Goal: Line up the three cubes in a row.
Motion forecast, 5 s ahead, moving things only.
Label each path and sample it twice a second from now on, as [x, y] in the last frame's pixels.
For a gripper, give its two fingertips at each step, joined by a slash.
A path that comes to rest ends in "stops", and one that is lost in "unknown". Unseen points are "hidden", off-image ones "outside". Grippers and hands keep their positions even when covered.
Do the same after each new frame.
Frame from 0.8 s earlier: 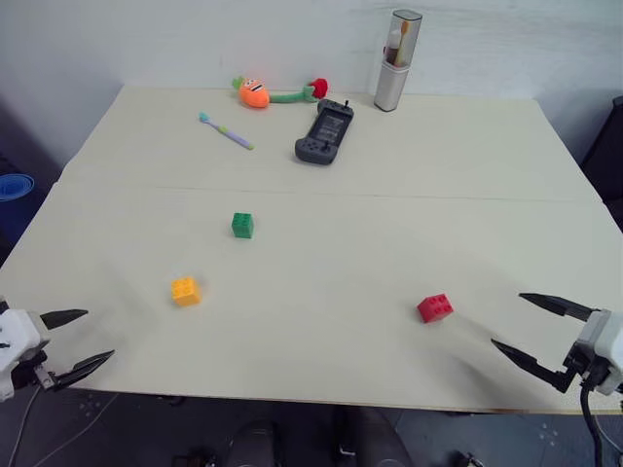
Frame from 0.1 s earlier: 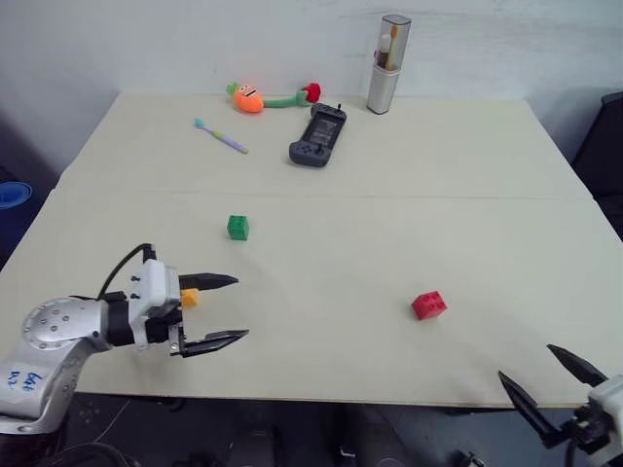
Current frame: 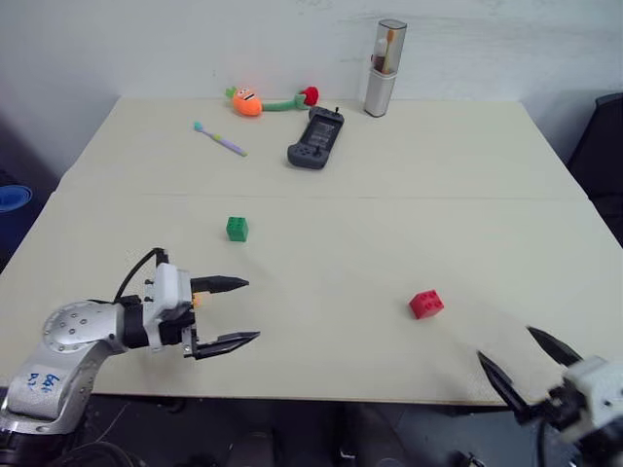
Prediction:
red cube: [426, 305] [416, 307] [405, 310] [390, 301] [384, 301] [386, 302] [390, 303] [393, 304] [397, 304] stops
green cube: [237, 228] [238, 227] [239, 227] [242, 226] [240, 226] [243, 225] [247, 224] [253, 220] [258, 217] [276, 195] [321, 269]
yellow cube: [186, 296] [186, 294] [186, 293] [187, 292] [184, 292] [186, 291] [190, 289] hidden hidden [211, 281] [217, 283]
left gripper: [249, 283]/[261, 333] [244, 282]/[256, 332] [239, 281]/[251, 331] [219, 284]/[233, 333] [106, 296]/[139, 324] [150, 251]/[186, 263] [229, 214]/[258, 218] [238, 213]/[264, 216] [247, 212]/[270, 214] [266, 190]/[294, 197] [325, 261]/[331, 285]
right gripper: [527, 327]/[477, 351] [470, 313]/[440, 338] [413, 299]/[404, 325] [392, 277]/[394, 313] [421, 252]/[411, 300] [430, 238]/[411, 287] [424, 232]/[404, 282] [424, 241]/[405, 290] [424, 250]/[406, 299] [428, 254]/[410, 303] [443, 278]/[430, 331]

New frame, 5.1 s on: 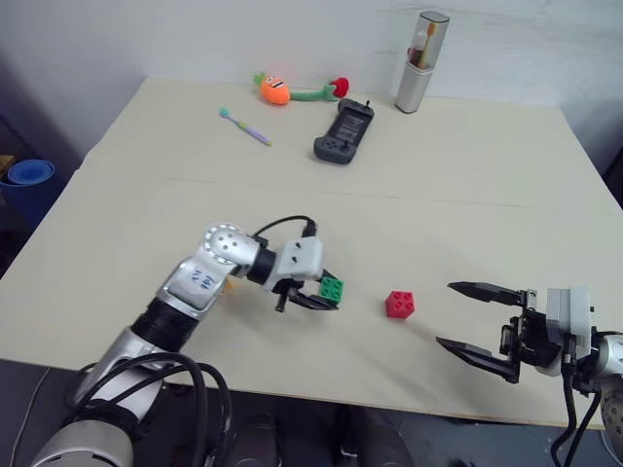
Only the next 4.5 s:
red cube: [399, 305] [399, 305] [399, 305] [399, 305] [386, 300] [390, 302] stops
green cube: [331, 290] [342, 303] [340, 300] [340, 298] [328, 297] stops
yellow cube: [219, 283] [213, 279] [212, 279] hidden [200, 285] [203, 283] [205, 286] [226, 288] [269, 287] [276, 288]
left gripper: [339, 280]/[339, 308] [347, 290]/[348, 318] [351, 286]/[350, 318] [346, 272]/[342, 317] [257, 233]/[263, 281] [109, 307]/[135, 338] [166, 288]/[181, 310] [223, 274]/[228, 295] [272, 274]/[269, 296] [278, 274]/[275, 296]
right gripper: [447, 284]/[435, 338] [452, 289]/[437, 341] [451, 284]/[435, 337] [447, 282]/[431, 335] [440, 272]/[425, 324] [429, 264]/[417, 316] [426, 277]/[416, 330] [429, 287]/[420, 340] stops

